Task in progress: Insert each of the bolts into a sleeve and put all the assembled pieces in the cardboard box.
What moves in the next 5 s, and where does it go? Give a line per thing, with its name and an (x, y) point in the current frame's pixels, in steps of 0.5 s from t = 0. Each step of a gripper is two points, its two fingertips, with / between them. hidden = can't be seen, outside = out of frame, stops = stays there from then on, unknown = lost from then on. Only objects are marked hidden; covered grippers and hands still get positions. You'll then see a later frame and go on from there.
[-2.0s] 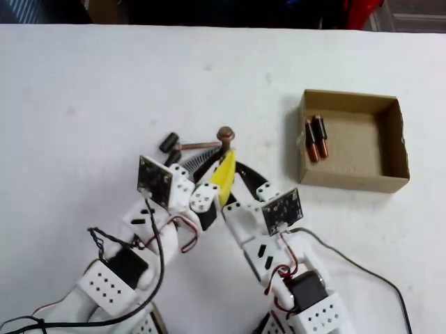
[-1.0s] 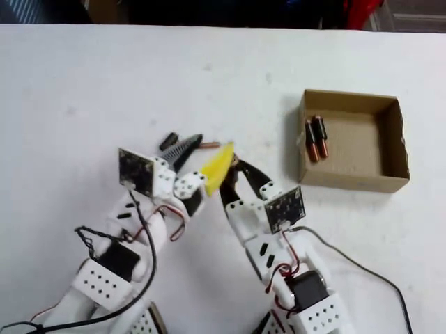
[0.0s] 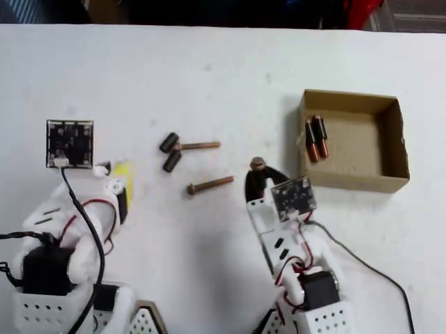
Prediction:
copper bolt: (258, 168) (302, 163) (317, 126) hidden hidden hidden hidden hidden hidden hidden (332, 136)
black sleeve: (259, 180) (301, 174) (319, 138) hidden hidden hidden hidden hidden hidden hidden (330, 129)
left gripper: (109, 163)/(129, 162) (113, 191)/(125, 193) (110, 199)/(120, 200) (96, 203)/(106, 203) (96, 203)/(106, 203) (96, 203)/(106, 203) (96, 203)/(106, 203) (95, 205)/(104, 205) (87, 214)/(97, 213) (80, 223)/(89, 222) (76, 228)/(86, 227)
right gripper: (250, 172)/(265, 166) (292, 164)/(309, 161) (312, 136)/(326, 132) (330, 126)/(344, 125) (327, 130)/(339, 130) (324, 130)/(337, 129) (319, 120)/(336, 118) (296, 107)/(313, 102) (257, 121)/(273, 115) (217, 135)/(234, 128) (187, 144)/(203, 139)

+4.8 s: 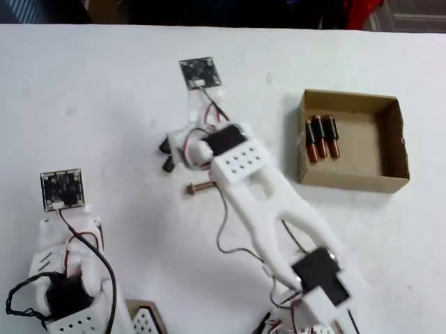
black sleeve: (172, 161) (172, 161) (172, 161) (173, 162) (173, 163) (178, 161) (194, 141) hidden hidden hidden hidden
left gripper: (75, 228)/(85, 227) (78, 228)/(88, 228) (71, 228)/(81, 227) (71, 228)/(81, 227) (71, 228)/(81, 227) (73, 228)/(83, 227) (81, 227)/(90, 226) (91, 224)/(101, 224) stops
right gripper: (194, 143)/(210, 136) (177, 144)/(193, 143) (174, 150)/(190, 154) (170, 154)/(186, 160) (168, 158)/(184, 164) (173, 156)/(186, 159) (202, 132)/(215, 131) (259, 117)/(272, 111) (280, 139)/(293, 132) (272, 176)/(283, 167) (264, 199)/(275, 190)

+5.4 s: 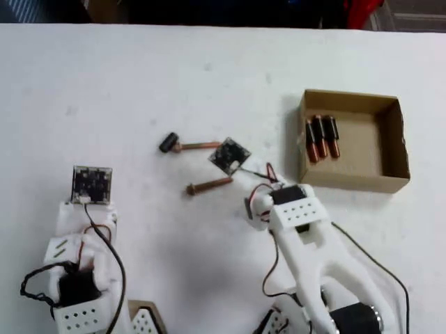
black sleeve: hidden hidden hidden hidden hidden hidden hidden (238, 173) (241, 183) (238, 182) (242, 179)
left gripper: (93, 223)/(102, 223) (93, 223)/(102, 223) (93, 223)/(102, 223) (93, 223)/(102, 223) (93, 224)/(103, 224) (94, 224)/(104, 224) (99, 223)/(109, 224) (103, 223)/(113, 225) (103, 223)/(113, 225) (109, 224)/(118, 226) (123, 202)/(132, 205)
right gripper: (259, 210)/(270, 202) (256, 214)/(266, 205) (256, 213)/(266, 205) (256, 213)/(267, 205) (258, 205)/(269, 196) (261, 192)/(272, 183) (251, 179)/(264, 170) (230, 178)/(245, 169) (233, 186)/(249, 177) (229, 182)/(245, 173) (232, 179)/(248, 171)

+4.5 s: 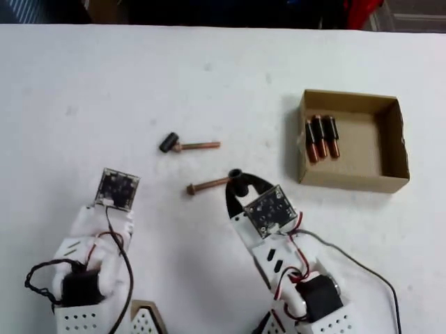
black sleeve: (238, 182) (242, 179) (245, 176) stops
left gripper: (109, 224)/(118, 226) (123, 202)/(132, 205) (137, 180)/(146, 184) (148, 162)/(158, 167) (158, 148)/(171, 150) (167, 145)/(182, 140) (174, 143)/(189, 137) (174, 141)/(188, 139) (174, 140)/(187, 143) (174, 141)/(186, 145) (177, 138)/(187, 146)
right gripper: (229, 182)/(245, 173) (232, 179)/(248, 171) (235, 177)/(252, 168) stops

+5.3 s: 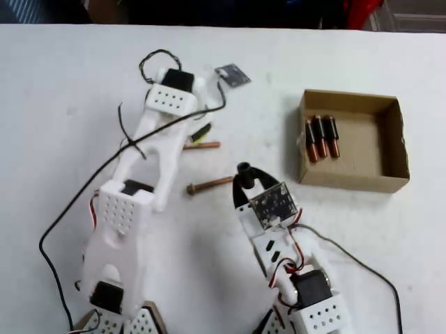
copper bolt: (197, 146) (197, 146) (197, 146) (197, 146) (192, 147) (191, 154) (176, 162) (154, 185) (144, 204) (147, 209) (147, 209)
left gripper: (180, 135)/(188, 146) (181, 137)/(186, 152) (178, 141)/(180, 155) (181, 143)/(183, 153) (180, 144)/(182, 154) (178, 151)/(180, 160) (158, 160)/(160, 170) (134, 183)/(136, 194) (124, 202)/(126, 213) stops

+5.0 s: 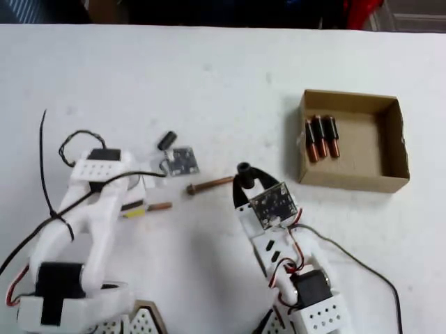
copper bolt: (147, 209) (147, 209) (147, 209) (147, 209) (147, 209) (147, 209) (146, 208) (145, 205) (157, 231) (160, 237) (160, 237)
left gripper: (122, 202)/(127, 216) (124, 200)/(138, 211) (127, 201)/(147, 209) (128, 205)/(150, 208) (127, 209)/(150, 206) (128, 212)/(148, 202) (129, 214)/(148, 201) (125, 210)/(145, 196) (128, 207)/(147, 195) (128, 207)/(151, 199) (128, 214)/(147, 222)

